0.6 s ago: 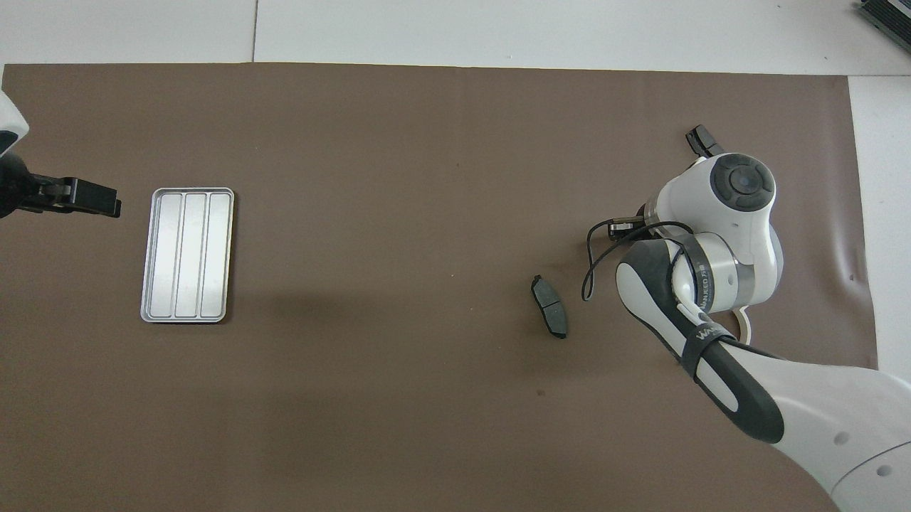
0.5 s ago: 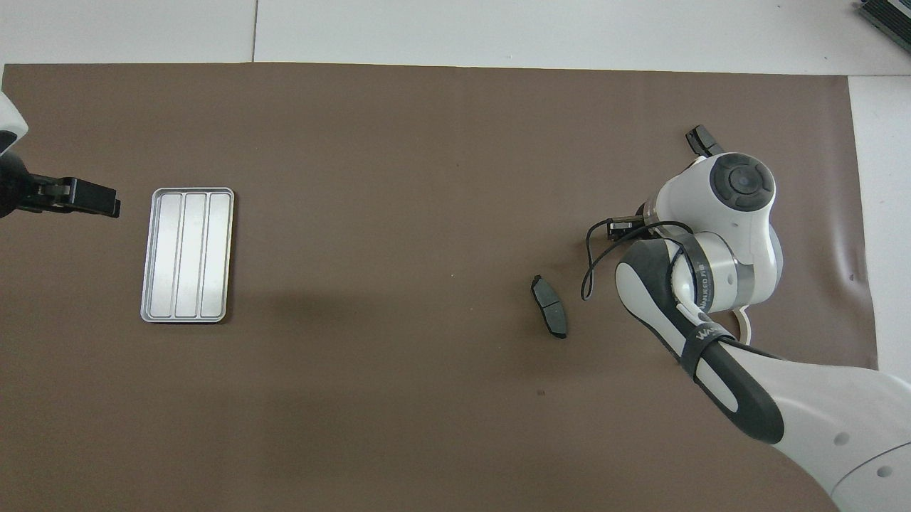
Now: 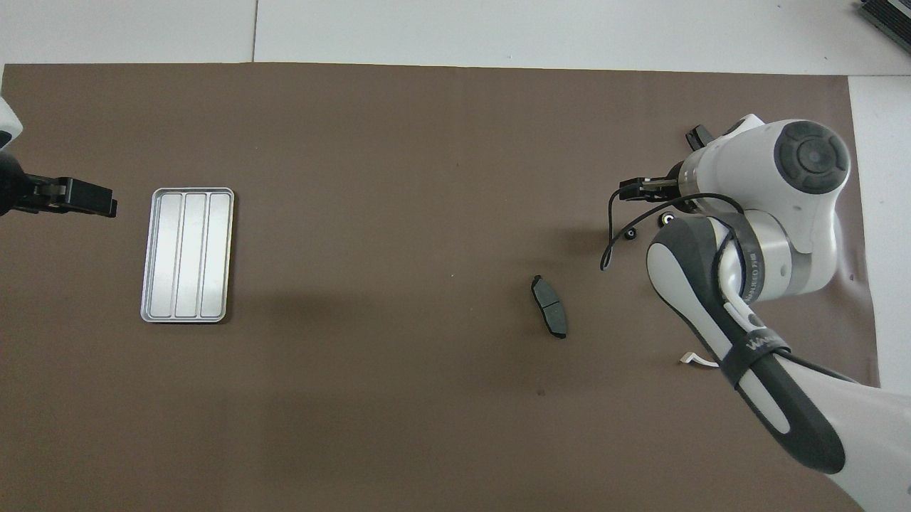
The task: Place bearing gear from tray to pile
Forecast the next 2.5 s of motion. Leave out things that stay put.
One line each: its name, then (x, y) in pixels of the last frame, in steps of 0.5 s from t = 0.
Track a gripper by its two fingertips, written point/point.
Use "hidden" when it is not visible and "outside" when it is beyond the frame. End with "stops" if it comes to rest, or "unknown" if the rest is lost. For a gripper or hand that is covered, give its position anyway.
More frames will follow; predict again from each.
robot's right gripper: (697, 191)/(642, 189) (787, 200)/(721, 192) (883, 242)/(802, 231) (898, 258)/(815, 249) stops

